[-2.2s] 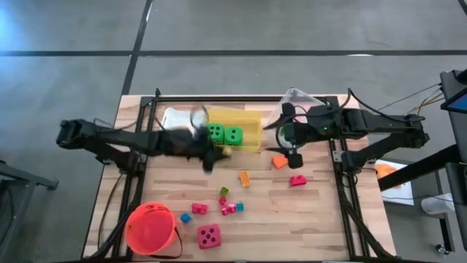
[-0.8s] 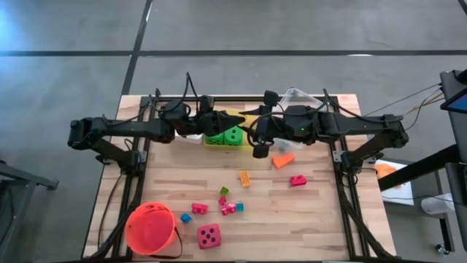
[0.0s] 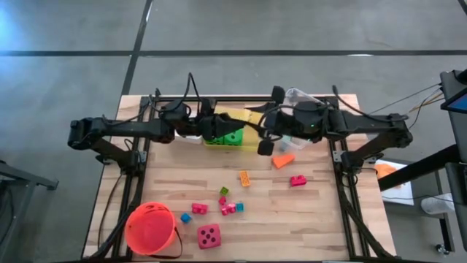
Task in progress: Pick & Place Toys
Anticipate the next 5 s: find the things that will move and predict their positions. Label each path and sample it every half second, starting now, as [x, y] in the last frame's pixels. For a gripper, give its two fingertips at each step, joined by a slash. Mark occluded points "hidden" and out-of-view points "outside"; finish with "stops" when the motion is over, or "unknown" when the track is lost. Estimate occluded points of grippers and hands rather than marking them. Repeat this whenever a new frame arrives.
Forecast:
small yellow block: [247, 113] [270, 102] hidden hidden hidden hidden hidden hidden hidden [290, 129] [290, 129]
robot's left gripper: [248, 123]/[244, 125] [239, 135]/[242, 138] [225, 151]/[231, 156] [221, 147]/[226, 153] [221, 147]/[227, 152] [221, 146]/[226, 153] [221, 146]/[226, 153] [220, 147]/[226, 153] [210, 161]/[216, 171] [202, 194]/[204, 210] [199, 212]/[203, 227]
robot's right gripper: [242, 120]/[245, 111] [266, 109]/[269, 102] [286, 118]/[290, 115] [292, 123]/[296, 120] [289, 129]/[292, 126] [288, 135]/[292, 132] [287, 134]/[290, 131] [284, 137]/[293, 129] [285, 129]/[295, 121] [282, 136]/[293, 128] [280, 154]/[289, 143]

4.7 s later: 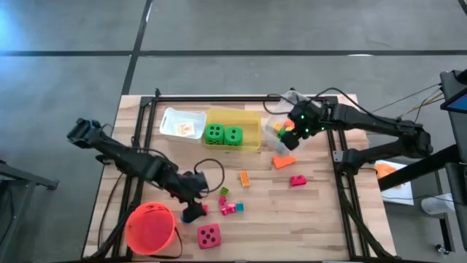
large pink die: [209, 236] [209, 236] [209, 237] [209, 237] [210, 237] [211, 238] [214, 233] [222, 221] [240, 200] stops
robot's left gripper: [202, 198]/[206, 213] [198, 215]/[201, 231] [205, 222]/[205, 237] [209, 227]/[207, 242] [209, 231]/[207, 241] [208, 232]/[207, 240] [211, 225]/[212, 232] [216, 215]/[217, 221] [233, 193]/[234, 197] stops
robot's right gripper: [281, 141]/[291, 132] [281, 159]/[289, 148] [283, 171]/[290, 159] [281, 170]/[289, 158] [281, 170]/[289, 159] [281, 170]/[289, 159] [280, 170]/[288, 159] [278, 182]/[280, 167] [262, 201]/[259, 179] [250, 207]/[249, 184] [246, 205]/[244, 182]

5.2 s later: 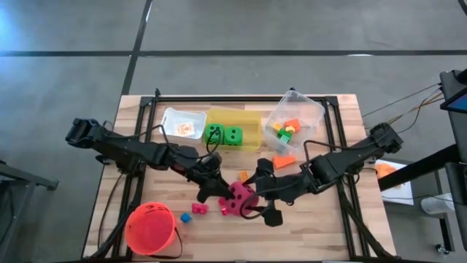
large pink die: [242, 198] [243, 199] [242, 199] [242, 202] [244, 182] [247, 157] [248, 142] hidden [252, 128] hidden hidden
robot's left gripper: [235, 191]/[234, 194] [236, 191]/[235, 193] [237, 186]/[237, 192] [235, 182]/[238, 191] [228, 177]/[234, 185] [205, 162]/[212, 170] [199, 160]/[206, 170] [191, 156]/[198, 167] stops
robot's right gripper: [243, 204]/[242, 182] [241, 199]/[241, 187] [242, 200]/[242, 189] [243, 201]/[243, 190] [247, 195]/[247, 186] [248, 162]/[249, 155] [249, 136]/[250, 131] [246, 128]/[247, 123] [251, 128]/[252, 123] [252, 131]/[252, 128] [247, 136]/[247, 133]

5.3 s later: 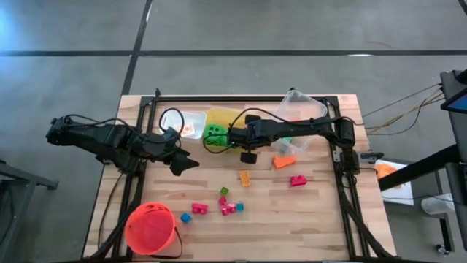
large orange brick: [283, 160] [283, 160] [283, 160] [283, 160] [284, 160] hidden hidden hidden hidden hidden [274, 168]
robot's right gripper: [247, 140]/[247, 137] [246, 142]/[246, 141] [245, 148]/[246, 141] [245, 150]/[247, 136] [263, 164]/[261, 151] [281, 168]/[277, 160] [282, 168]/[279, 160] [281, 169]/[276, 157] [282, 170]/[279, 161] [279, 169]/[277, 164] [262, 175]/[261, 169]

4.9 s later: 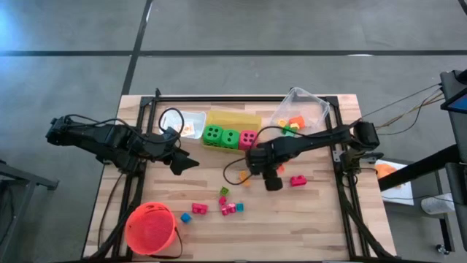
large orange brick: [276, 169] [269, 163] [278, 117] hidden [296, 131] stops
robot's right gripper: [265, 175]/[263, 169] [257, 167]/[256, 161] [269, 121]/[271, 116] [284, 116]/[288, 113] [285, 126]/[289, 123] [286, 128]/[290, 126] [287, 123]/[291, 122] [287, 127]/[291, 125] [286, 127]/[294, 123] [286, 126]/[296, 120] [286, 132]/[292, 121]

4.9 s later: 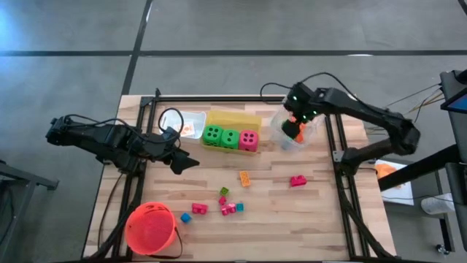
pink brick: [298, 180] [298, 180] [298, 180] hidden hidden hidden [281, 188] [276, 140] [286, 119] [293, 118] [298, 118]
robot's left gripper: [190, 154]/[199, 163] [190, 154]/[199, 163] [190, 154]/[199, 163] [190, 155]/[198, 164] [190, 155]/[198, 165] [190, 155]/[198, 165] [190, 156]/[198, 165] [195, 168]/[203, 178] stops
robot's right gripper: [285, 127]/[293, 117] [290, 163]/[289, 147] [294, 185]/[289, 170] [300, 187]/[295, 174] [298, 188]/[295, 178] [293, 187]/[292, 180] [278, 192]/[276, 185] [267, 144]/[268, 137] [285, 120]/[289, 115] [291, 123]/[295, 119] [289, 118]/[292, 114]

